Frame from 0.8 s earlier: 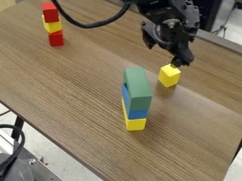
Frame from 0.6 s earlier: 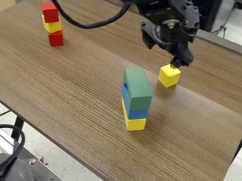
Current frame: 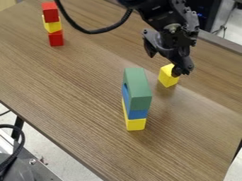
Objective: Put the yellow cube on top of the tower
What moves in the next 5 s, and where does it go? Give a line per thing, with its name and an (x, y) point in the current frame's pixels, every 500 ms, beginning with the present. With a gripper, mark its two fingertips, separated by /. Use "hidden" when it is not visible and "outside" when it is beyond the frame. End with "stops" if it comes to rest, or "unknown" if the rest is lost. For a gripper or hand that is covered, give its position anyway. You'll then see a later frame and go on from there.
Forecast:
yellow cube: (169, 75) (169, 75) (169, 76) (170, 70) (178, 48) (186, 26) (170, 23) (152, 41) (146, 53) (142, 60) (137, 68)
black robot gripper: (152, 57)/(175, 76) (158, 60)/(181, 79) (161, 67)/(180, 84) (164, 65)/(179, 78) (173, 41)/(188, 56) (181, 18)/(196, 35) (165, 15)/(181, 33) (147, 32)/(163, 52) (142, 43)/(156, 64) (138, 51)/(152, 72) (134, 58)/(146, 80)

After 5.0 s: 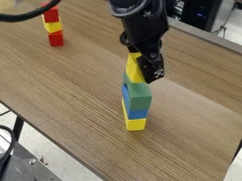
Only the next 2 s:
yellow cube: (137, 68) (136, 71) (134, 73) (133, 74) (133, 74)
black robot gripper: (134, 58)/(146, 80) (133, 62)/(146, 84) (131, 63)/(143, 85) (130, 62)/(144, 86) (130, 61)/(144, 87)

